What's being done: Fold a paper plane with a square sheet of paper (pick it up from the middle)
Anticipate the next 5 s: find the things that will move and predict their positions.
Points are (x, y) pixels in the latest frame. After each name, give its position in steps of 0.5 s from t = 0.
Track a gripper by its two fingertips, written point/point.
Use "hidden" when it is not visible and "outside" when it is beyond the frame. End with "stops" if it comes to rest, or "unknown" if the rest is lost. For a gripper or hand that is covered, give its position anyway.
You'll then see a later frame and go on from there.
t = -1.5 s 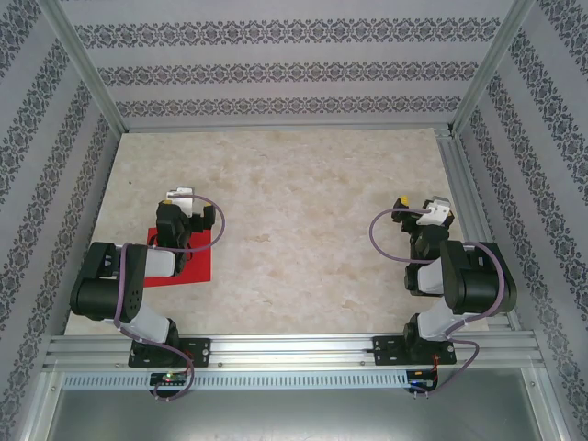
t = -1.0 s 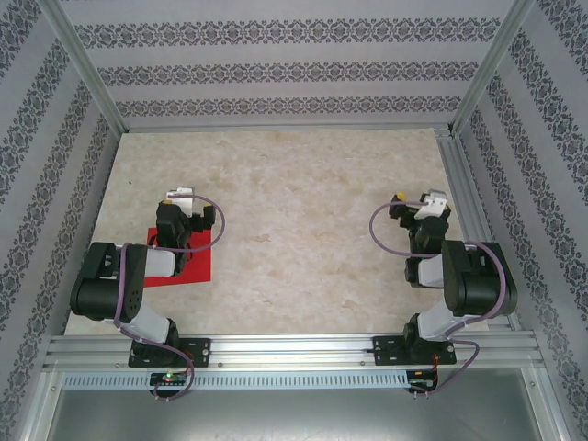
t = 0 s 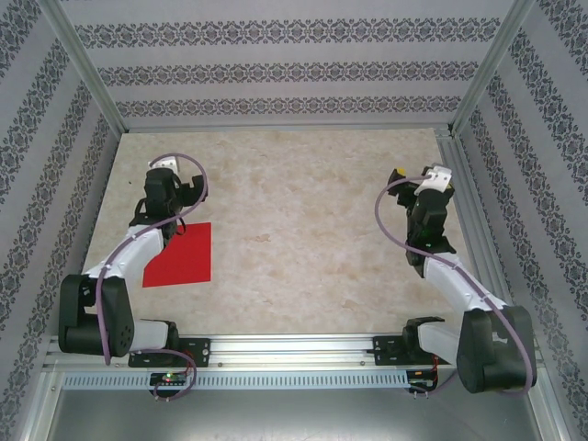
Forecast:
red paper sheet: (178, 255) (178, 255) (178, 255) (184, 255) (217, 251) (266, 239) (279, 238) (292, 238) (301, 237) stops
robot's left gripper: (166, 185)/(198, 180) (172, 207)/(201, 194) (150, 214)/(173, 191) (149, 214)/(172, 191) (149, 215)/(172, 192) (149, 215)/(172, 192) (149, 215)/(172, 192) (149, 215)/(172, 192) (150, 215)/(173, 192) (152, 215)/(175, 193) (160, 218)/(182, 195)
robot's right gripper: (401, 170)/(434, 180) (307, 191)/(339, 190) (211, 238)/(237, 219) (204, 255)/(225, 232) (252, 250)/(270, 226) (280, 230)/(305, 211) (240, 238)/(267, 224) (255, 243)/(281, 230) (289, 235)/(317, 225) (291, 228)/(321, 223) (293, 236)/(322, 231)

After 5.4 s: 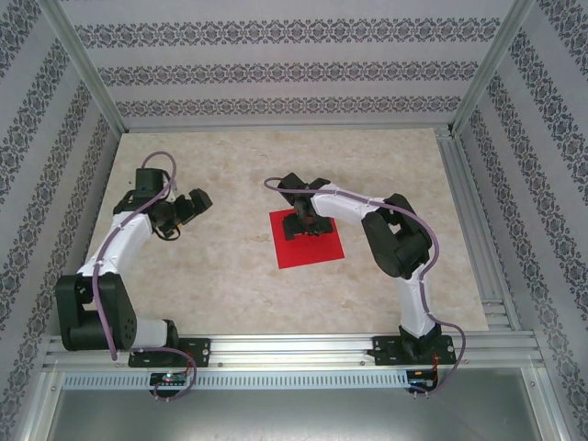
red paper sheet: (306, 236) (304, 232) (306, 236) (306, 236) (306, 236) (307, 235) (306, 235) (305, 235) (286, 224) (284, 226) (290, 234)
robot's left gripper: (183, 224)/(208, 205) (204, 228)/(229, 212) (205, 228)/(229, 212) (205, 228)/(229, 212) (205, 228)/(229, 212) (205, 228)/(229, 212) (205, 229)/(230, 213) (206, 229)/(230, 213) (214, 228)/(235, 215) (238, 228)/(255, 220) (274, 230)/(282, 227)
robot's right gripper: (294, 237)/(319, 233) (294, 237)/(318, 233) (296, 238)/(327, 233) (292, 252)/(321, 247) (294, 250)/(322, 246) (291, 232)/(321, 228) (291, 236)/(317, 232) (292, 235)/(314, 233) (280, 225)/(288, 225) (283, 223)/(291, 226) (290, 231)/(298, 234)

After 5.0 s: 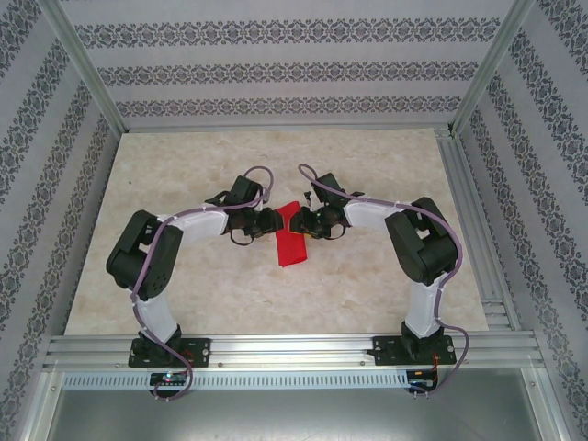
robot's left gripper: (275, 230)/(282, 227) (281, 233)/(282, 232) (283, 232)/(285, 231) (282, 226)/(286, 225) (273, 216)/(279, 214) (275, 221)/(280, 219) (275, 221)/(280, 220) (275, 222)/(280, 221) (279, 225)/(281, 224) (271, 232)/(271, 231) (280, 229)/(281, 229)

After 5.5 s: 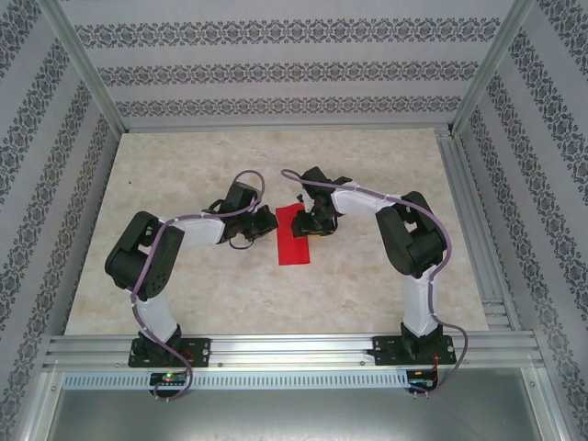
robot's right gripper: (296, 238)/(309, 237) (296, 238)/(309, 237) (296, 238)/(309, 238) (296, 238)/(309, 238) (293, 234)/(308, 234) (288, 225)/(293, 225) (296, 239)/(299, 239) (301, 249)/(302, 250) (303, 253)/(304, 253) (303, 259)/(304, 260) (297, 241)/(300, 242)

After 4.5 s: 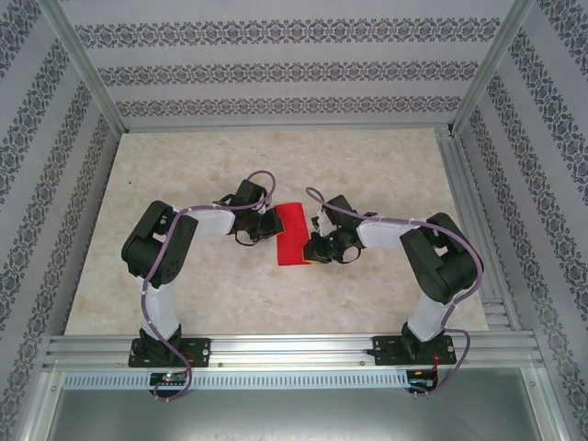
robot's right gripper: (303, 260)/(304, 260) (296, 240)/(300, 241) (292, 224)/(296, 225) (296, 218)/(300, 219) (296, 234)/(300, 235) (299, 246)/(302, 247) (301, 258)/(303, 259) (296, 231)/(299, 232) (294, 213)/(296, 214) (299, 213)/(301, 214) (300, 209)/(302, 210)

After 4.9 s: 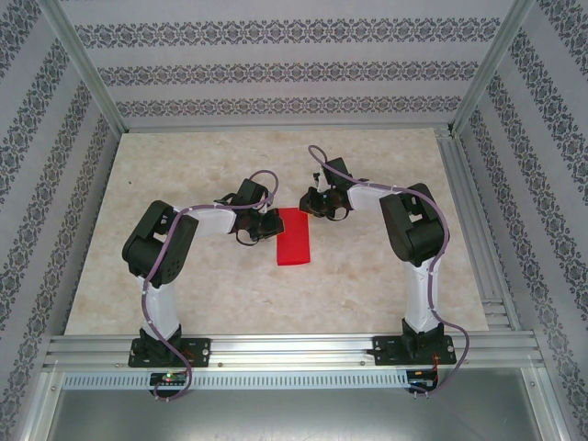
robot's left gripper: (282, 233)/(282, 232) (282, 233)/(282, 233) (282, 232)/(282, 232) (278, 238)/(280, 237) (290, 224)/(295, 221) (299, 222)/(301, 220) stops
robot's right gripper: (300, 209)/(303, 210) (301, 206)/(303, 207) (304, 202)/(307, 203) (298, 235)/(301, 236) (299, 241)/(301, 241) (299, 241)/(300, 241) (300, 243)/(301, 243) (305, 266)/(307, 266) (293, 236)/(295, 237) (296, 243)/(298, 244) (304, 265)/(306, 265)

